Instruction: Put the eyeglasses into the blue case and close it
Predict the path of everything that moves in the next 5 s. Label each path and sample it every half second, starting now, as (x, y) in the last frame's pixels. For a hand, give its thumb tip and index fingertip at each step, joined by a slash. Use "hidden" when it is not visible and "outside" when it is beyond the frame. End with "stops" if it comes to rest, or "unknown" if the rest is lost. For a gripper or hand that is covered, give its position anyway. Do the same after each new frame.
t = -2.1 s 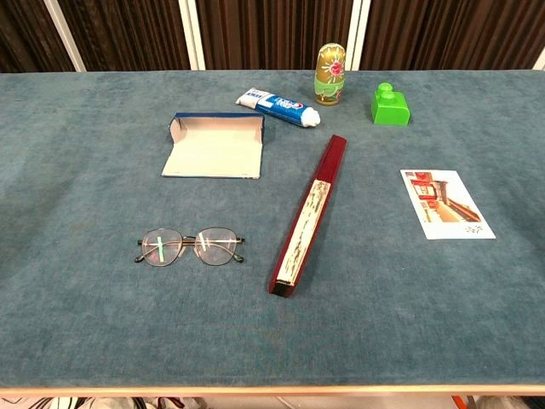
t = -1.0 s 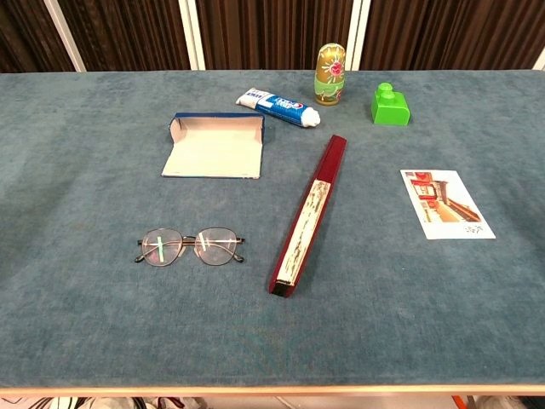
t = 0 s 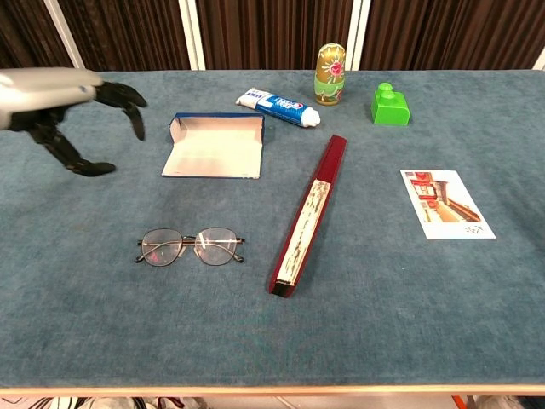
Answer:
wire-frame eyeglasses: (190, 247) (190, 247) (190, 247) (190, 247) (190, 246) (186, 243) (181, 236) (190, 205) (206, 164) (210, 144) (212, 140)
left robot hand: (112, 168)/(141, 137) (174, 221)/(193, 196) (185, 240)/(195, 222) (189, 246)/(193, 235) (190, 243)/(191, 234) (186, 239)/(187, 232) (180, 230)/(182, 224) (186, 201)/(189, 194) (199, 164)/(203, 155) (201, 147)/(207, 139) (204, 143)/(210, 133)

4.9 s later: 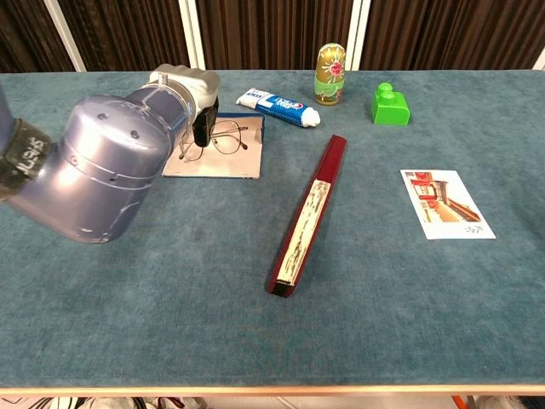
left robot hand: (204, 143)/(209, 134) (205, 141)/(211, 132) (206, 141)/(212, 133) (208, 143)/(214, 135) (211, 146)/(217, 138) (213, 146)/(220, 136) (215, 132)/(224, 107) (216, 147)/(234, 104) (196, 169)/(216, 126) (201, 175)/(218, 134) (200, 176)/(216, 137)

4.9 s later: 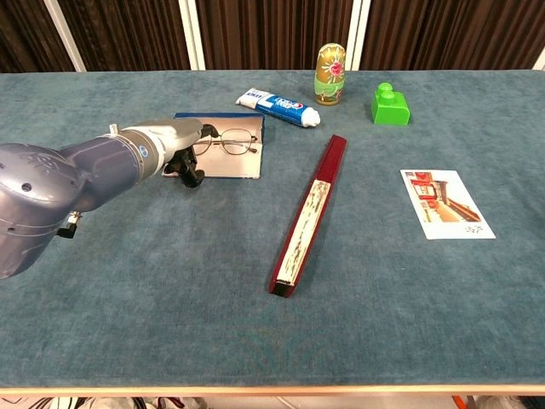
wire-frame eyeglasses: (216, 142) (216, 142) (216, 140) (215, 137) (214, 134) (214, 133) stops
left robot hand: (200, 176)/(216, 136) (201, 177)/(216, 138) (201, 175)/(216, 136) (199, 171)/(213, 133) (198, 166)/(211, 129) (200, 162)/(213, 128) (201, 157)/(215, 125) (201, 159)/(216, 124) (198, 172)/(216, 130) (194, 184)/(215, 136) (194, 182)/(217, 134)

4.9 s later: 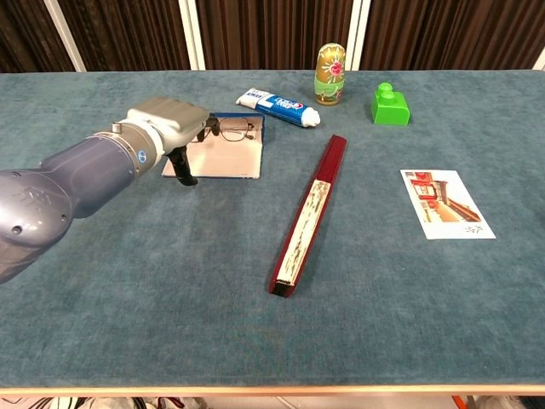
wire-frame eyeglasses: (215, 130) (215, 130) (216, 129) (218, 127) (220, 123) (221, 122) (221, 122) (221, 122) (221, 122) (213, 129) (203, 137)
blue glasses case: (215, 145) (215, 145) (215, 144) (216, 140) (218, 132) (221, 128) (221, 128) (221, 128) (221, 128) (212, 133) (201, 140)
left robot hand: (194, 181)/(216, 134) (195, 183)/(218, 137) (196, 181)/(219, 139) (194, 175)/(217, 140) (194, 159)/(214, 132) (198, 147)/(213, 128) (200, 146)/(212, 131) (199, 145)/(210, 131) (199, 143)/(207, 130) (181, 146)/(188, 135) (162, 151)/(169, 141)

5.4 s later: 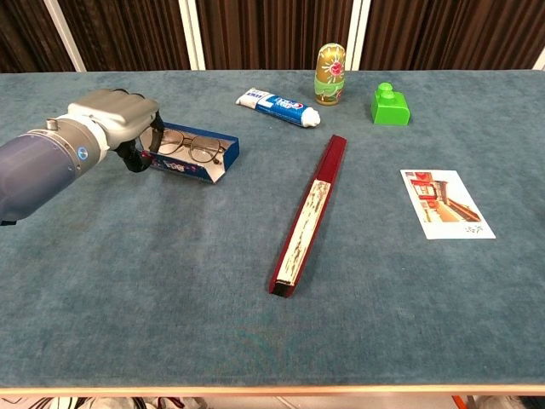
blue glasses case: (186, 150) (182, 147) (196, 144) (203, 139) (204, 135) (204, 135) (204, 135) (204, 137) stops
left robot hand: (145, 163)/(152, 152) (159, 151)/(167, 135) (174, 139)/(179, 127) (181, 131)/(185, 119) (181, 123)/(186, 111) (181, 123)/(187, 110) (182, 124)/(188, 110) (185, 126)/(195, 97) (189, 129)/(206, 76) (187, 131)/(214, 79) (180, 146)/(214, 103)

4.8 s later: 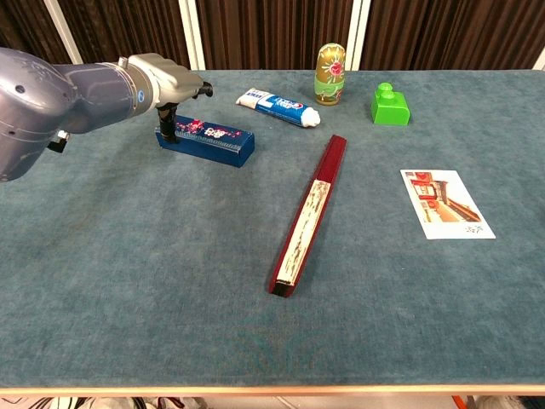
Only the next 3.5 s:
left robot hand: (175, 140)/(210, 95) (187, 154)/(219, 115) (198, 154)/(224, 122) (198, 149)/(225, 120) (198, 147)/(221, 124) (198, 147)/(221, 124) (201, 144)/(233, 98) (157, 113)/(187, 54)

